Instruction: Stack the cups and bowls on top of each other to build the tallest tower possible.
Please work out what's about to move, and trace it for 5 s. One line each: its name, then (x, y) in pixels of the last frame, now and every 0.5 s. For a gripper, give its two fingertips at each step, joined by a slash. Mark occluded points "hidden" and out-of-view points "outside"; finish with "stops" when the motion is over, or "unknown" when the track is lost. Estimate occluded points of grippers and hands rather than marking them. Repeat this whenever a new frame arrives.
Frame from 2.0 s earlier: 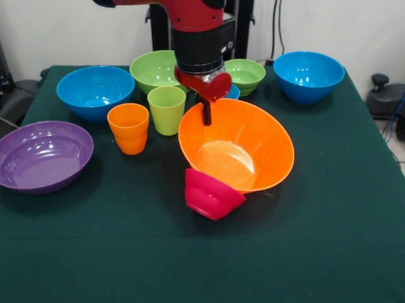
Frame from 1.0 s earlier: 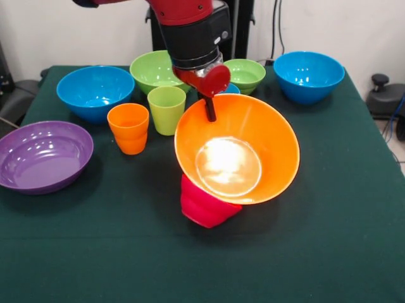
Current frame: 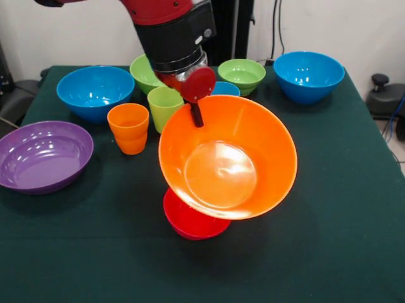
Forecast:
large orange bowl: (228, 157) (208, 180) (197, 187) (193, 174) (230, 148) (256, 145) (257, 142) (272, 144) (296, 148) (272, 152) (228, 159)
small red bowl: (198, 210) hidden hidden hidden (214, 186) (214, 186) (214, 186) (214, 186) (214, 186) (214, 186) hidden
gripper: (196, 125)/(196, 125) (186, 140)/(186, 140) (178, 149)/(178, 149) (178, 131)/(178, 131) (201, 114)/(201, 114) (222, 116)/(222, 116) (223, 115)/(223, 115) (212, 118)/(212, 118) (244, 126)/(244, 126) (217, 133)/(217, 133) (203, 134)/(203, 134)

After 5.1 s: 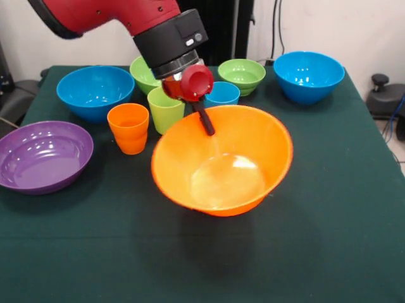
large orange bowl: (222, 160) (266, 157) (273, 156) (246, 140) (230, 130) (256, 132) (274, 136) (253, 139) (239, 141) (235, 143) (235, 149)
small red bowl: hidden (217, 188) (229, 190) (214, 194) (209, 196) (209, 196) (209, 196) (209, 196) (209, 196) (209, 196) (212, 197)
gripper: (209, 134)/(209, 134) (248, 132)/(248, 132) (254, 131)/(254, 131) (219, 110)/(219, 110) (199, 100)/(199, 100) (226, 107)/(226, 107) (236, 113)/(236, 113) (215, 115)/(215, 115) (207, 115)/(207, 115) (205, 118)/(205, 118) (202, 127)/(202, 127)

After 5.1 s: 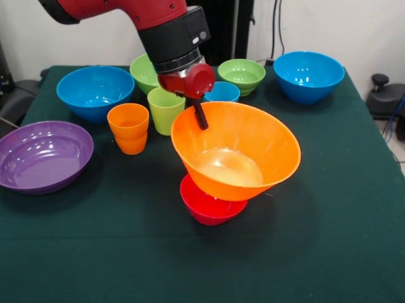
large orange bowl: (235, 150) (243, 154) (241, 157) (222, 160) (203, 168) (205, 176) (214, 178) (219, 171) (221, 158) (218, 155) (217, 156)
small red bowl: (213, 198) (213, 197) (209, 199) (206, 205) (206, 205) (206, 205) hidden hidden (205, 213) stops
gripper: (202, 129)/(202, 129) (202, 137)/(202, 137) (201, 139)/(201, 139) (185, 139)/(185, 139) (170, 148)/(170, 148) (173, 153)/(173, 153) (188, 153)/(188, 153) (188, 144)/(188, 144) (179, 135)/(179, 135) stops

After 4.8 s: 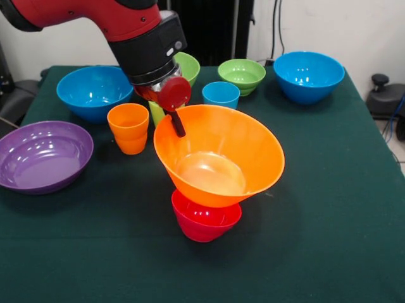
large orange bowl: (218, 155) (217, 157) (213, 165) (201, 191) (196, 198) (195, 191) (203, 179) (211, 173) (220, 169) (228, 164) (231, 163)
small red bowl: (206, 213) (205, 215) (201, 214) hidden hidden hidden hidden hidden (204, 197) (202, 201) (202, 202)
gripper: (179, 135)/(179, 135) (178, 137)/(178, 137) (174, 143)/(174, 143) (184, 152)/(184, 152) (181, 159)/(181, 159) (179, 150)/(179, 150) (186, 140)/(186, 140) (190, 137)/(190, 137) (192, 139)/(192, 139) stops

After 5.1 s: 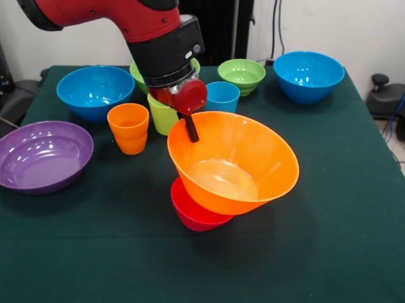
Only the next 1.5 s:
large orange bowl: (232, 163) (228, 162) (213, 157) (187, 169)
gripper: (192, 140)/(192, 140) (187, 140)/(187, 140) (178, 135)/(178, 135) (162, 135)/(162, 135)

